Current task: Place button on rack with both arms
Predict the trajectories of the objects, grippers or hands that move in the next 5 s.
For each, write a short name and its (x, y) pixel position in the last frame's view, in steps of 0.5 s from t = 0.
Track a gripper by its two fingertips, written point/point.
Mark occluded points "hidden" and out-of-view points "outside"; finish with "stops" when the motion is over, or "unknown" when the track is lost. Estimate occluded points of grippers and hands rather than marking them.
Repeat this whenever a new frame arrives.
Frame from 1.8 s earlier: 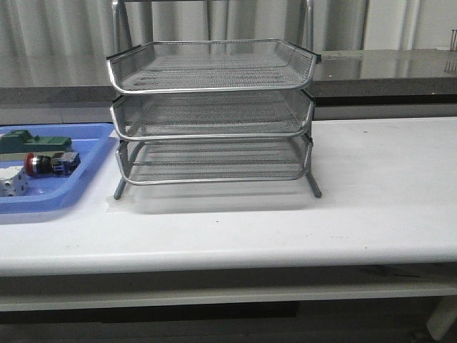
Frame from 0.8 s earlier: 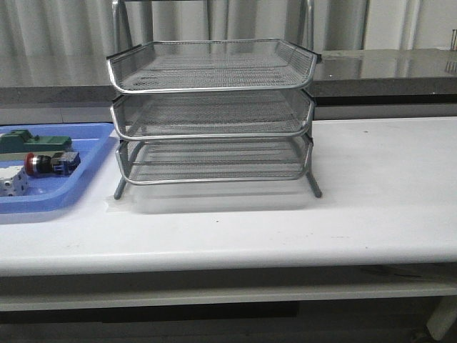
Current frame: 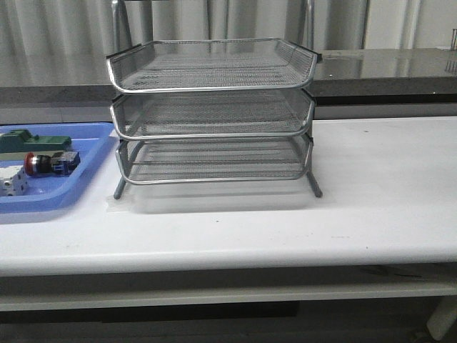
silver wire mesh tray: (212, 114) (212, 114) (212, 114) (212, 114) (212, 114) (212, 114) (212, 114) (211, 115) (209, 121) (208, 132) (208, 138)
robot's right gripper: outside (436, 106)/(454, 115) (385, 106)/(415, 130) (329, 106)/(346, 132) (294, 122)/(308, 147) (282, 117)/(294, 140) (280, 126)/(285, 136) (279, 126)/(283, 136) (280, 148)/(283, 157) (286, 174)/(289, 184) (293, 197)/(297, 208)

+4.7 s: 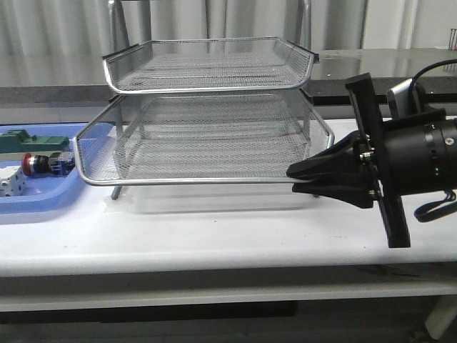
robot's right gripper: (291, 186)/(294, 196) (291, 193)/(295, 204) (281, 193)/(290, 222) (313, 178)/(330, 204) (448, 148)/outside outside outside outside stops

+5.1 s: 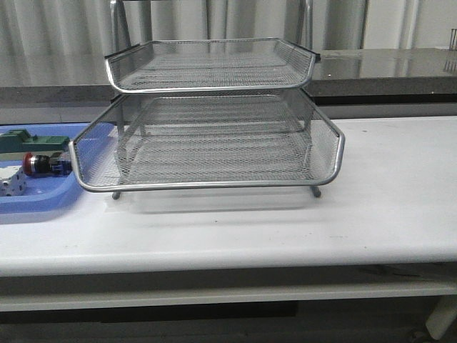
red-capped push button switch: (52, 164) (52, 164) (52, 164) (52, 164) (52, 164) (52, 164) (51, 164) (51, 164) (50, 161) (44, 124) (32, 47)
robot's left gripper: outside outside outside outside (23, 81)/(40, 100) (50, 129)/(63, 146) (60, 152)/(71, 169) (63, 169)/(74, 186) (66, 173)/(74, 184) (63, 130)/(70, 140) (43, 56)/(52, 65)

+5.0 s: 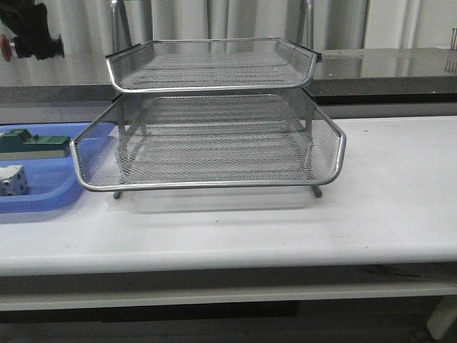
red-capped push button switch: (32, 47) (77, 1) (155, 1) (192, 72) (208, 115) (211, 133) (212, 143) stops
robot's left gripper: (43, 56)/(52, 65) outside/(94, 3) outside/(184, 6) (227, 77)/(234, 89) (236, 123)/(244, 136) (238, 133)/(248, 151) (230, 112)/(243, 129) outside outside outside outside

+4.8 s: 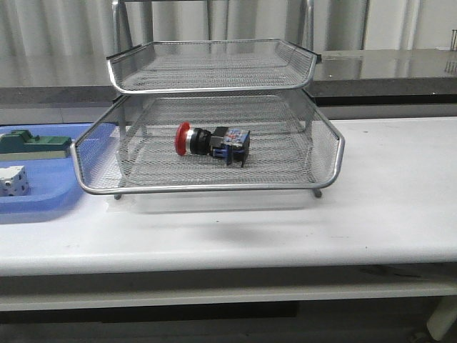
red-capped push button switch: (212, 143) (212, 143) (212, 143) (212, 143) (212, 143) (212, 143) (213, 141) (214, 137) (215, 127) (215, 117) (216, 111)
silver wire mesh tray: (208, 142) (208, 142) (208, 142) (208, 142) (208, 142) (208, 142) (209, 140) (210, 138) (210, 130) (211, 120) (212, 116)
robot's right gripper: outside outside outside outside outside (438, 66)/(438, 66) (305, 192)/(305, 192) (271, 225)/(271, 225) (254, 178)/(254, 178) (220, 168)/(220, 168) (228, 159)/(228, 159)

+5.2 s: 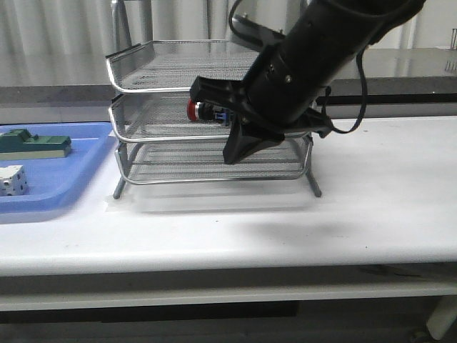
robot's right gripper: (227, 157)/(227, 157) (284, 92)/(284, 92) outside outside outside outside outside outside stops

